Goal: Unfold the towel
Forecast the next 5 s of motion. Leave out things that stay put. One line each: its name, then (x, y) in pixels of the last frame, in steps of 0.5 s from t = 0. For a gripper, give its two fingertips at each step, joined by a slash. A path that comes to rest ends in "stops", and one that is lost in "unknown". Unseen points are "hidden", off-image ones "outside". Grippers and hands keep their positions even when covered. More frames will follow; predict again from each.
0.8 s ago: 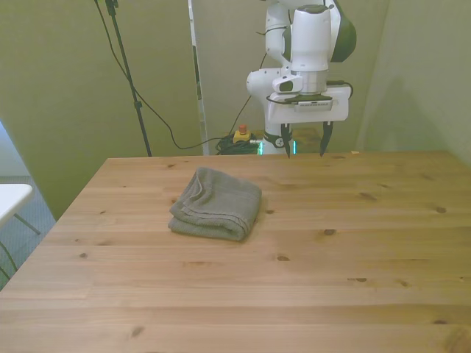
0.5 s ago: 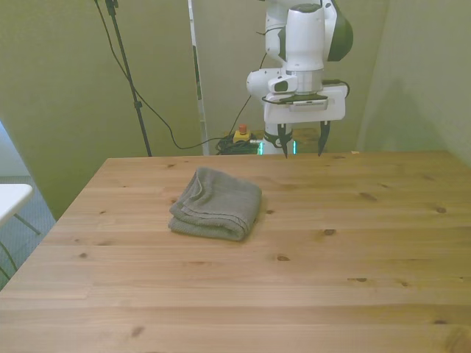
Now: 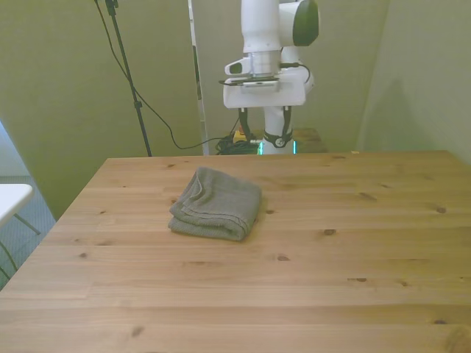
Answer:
grey towel: (217, 206) (217, 206) (217, 206) (217, 206) (217, 206) (217, 206) (217, 206) (218, 206) (222, 208) (238, 210) (253, 210)
gripper: (250, 141)/(280, 140) (204, 142)/(231, 142) (182, 161)/(207, 159) (187, 173)/(213, 168) (193, 184)/(219, 180) (192, 186)/(218, 183) (196, 186)/(213, 184) (200, 184)/(205, 183) (221, 177)/(221, 177) (275, 174)/(275, 174) (310, 178)/(310, 178)

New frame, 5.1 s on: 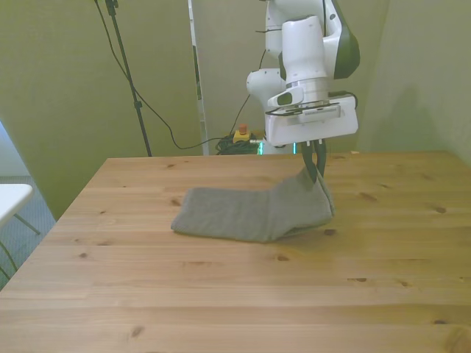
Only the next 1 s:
gripper: (317, 179)/(317, 179) (323, 183)/(323, 183) (321, 180)/(330, 178)

